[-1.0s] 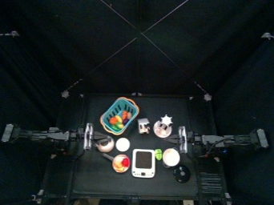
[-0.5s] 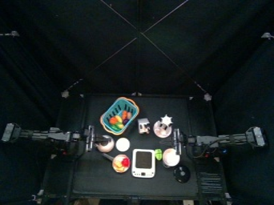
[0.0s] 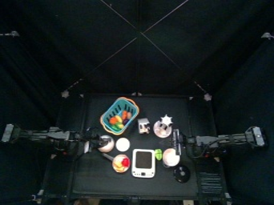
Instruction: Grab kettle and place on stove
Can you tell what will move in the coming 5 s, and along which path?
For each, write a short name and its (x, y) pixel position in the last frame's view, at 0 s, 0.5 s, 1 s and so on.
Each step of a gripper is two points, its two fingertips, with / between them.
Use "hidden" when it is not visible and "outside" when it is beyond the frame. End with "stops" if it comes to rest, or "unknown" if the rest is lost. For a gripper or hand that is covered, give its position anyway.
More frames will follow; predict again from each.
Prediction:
pale pink toy kettle: (105, 144) (105, 144) (105, 144) (105, 144) (106, 144) (109, 143) (114, 145) (122, 148) (131, 151) (139, 154) (142, 157)
robot's left gripper: (104, 139)/(104, 148) (104, 136)/(104, 146) (104, 138)/(104, 147) (104, 140)/(104, 145) (104, 139)/(104, 145) (106, 138)/(106, 144) (111, 141)/(110, 147) (119, 145)/(118, 151) (129, 149)/(128, 155) (138, 152)/(137, 159) (143, 156)/(142, 162)

